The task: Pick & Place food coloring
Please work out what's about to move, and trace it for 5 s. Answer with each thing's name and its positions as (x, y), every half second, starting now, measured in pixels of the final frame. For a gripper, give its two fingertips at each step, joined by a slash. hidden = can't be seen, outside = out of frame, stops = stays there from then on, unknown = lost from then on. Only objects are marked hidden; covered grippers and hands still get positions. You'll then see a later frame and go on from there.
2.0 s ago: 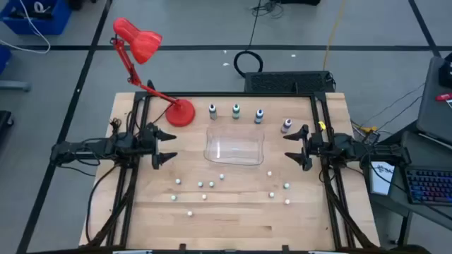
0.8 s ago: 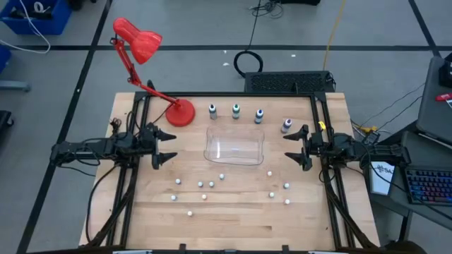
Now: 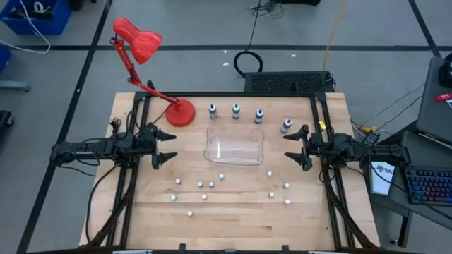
robot's right gripper: (282, 154)/(282, 140) (282, 154)/(282, 140) (282, 154)/(282, 140) (286, 148)/(283, 138) (285, 149)/(283, 138) (282, 150)/(281, 139) (285, 143)/(285, 131) (284, 168)/(289, 157) (286, 185)/(295, 174) (281, 187)/(291, 176) (282, 186)/(292, 176)

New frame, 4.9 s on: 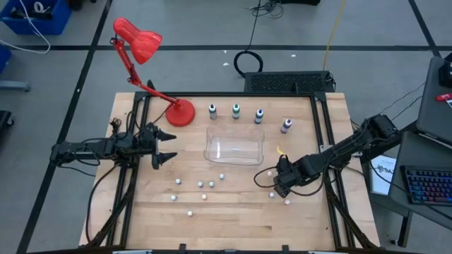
robot's right gripper: (282, 186)/(292, 176) (281, 186)/(291, 176) (282, 189)/(292, 179) (282, 188)/(291, 180) (282, 188)/(289, 181) (283, 187)/(289, 181) (284, 186)/(289, 182) (286, 185)/(289, 182) (286, 184)/(288, 183) (283, 183)/(284, 181) (267, 156)/(268, 155)

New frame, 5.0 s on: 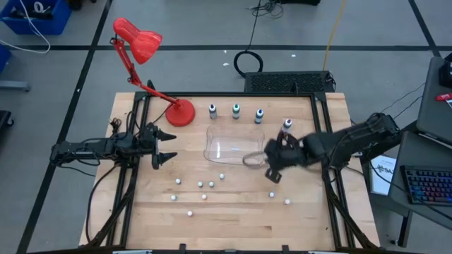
robot's right gripper: (267, 156)/(268, 155) (244, 134)/(245, 132) (234, 151)/(235, 149) (225, 150)/(226, 148) (230, 155)/(231, 153) (228, 157)/(229, 152) (232, 154)/(233, 148) (277, 155)/(280, 150) (274, 172)/(279, 165) (267, 176)/(272, 169) (270, 171)/(274, 163)

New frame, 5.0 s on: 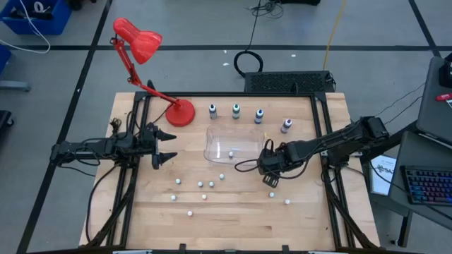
robot's right gripper: (270, 171)/(274, 163) (269, 175)/(273, 167) (267, 175)/(271, 167) (265, 176)/(269, 168) (266, 175)/(269, 169) (267, 177)/(271, 170) (266, 176)/(270, 170) (268, 176)/(269, 174) (261, 166)/(262, 164) (239, 140)/(239, 138) (236, 142)/(236, 140)

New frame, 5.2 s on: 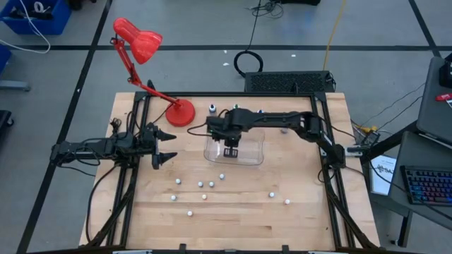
robot's right gripper: (231, 142)/(231, 140) (228, 149)/(228, 147) (226, 152)/(226, 150) (226, 153)/(227, 149) (225, 154)/(226, 149) (236, 153)/(237, 148) (279, 178)/(282, 173) (291, 194)/(295, 190) (276, 185)/(277, 180) (283, 222)/(281, 212) (282, 204)/(283, 197)

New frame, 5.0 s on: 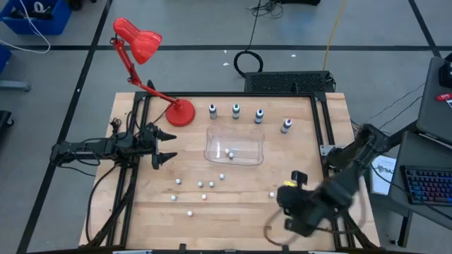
robot's right gripper: (282, 204)/(283, 197) (308, 201)/(311, 196) (312, 195)/(315, 190) (302, 197)/(306, 191) (287, 197)/(291, 191) (286, 202)/(290, 197) (286, 203)/(290, 197) (286, 204)/(289, 199) stops

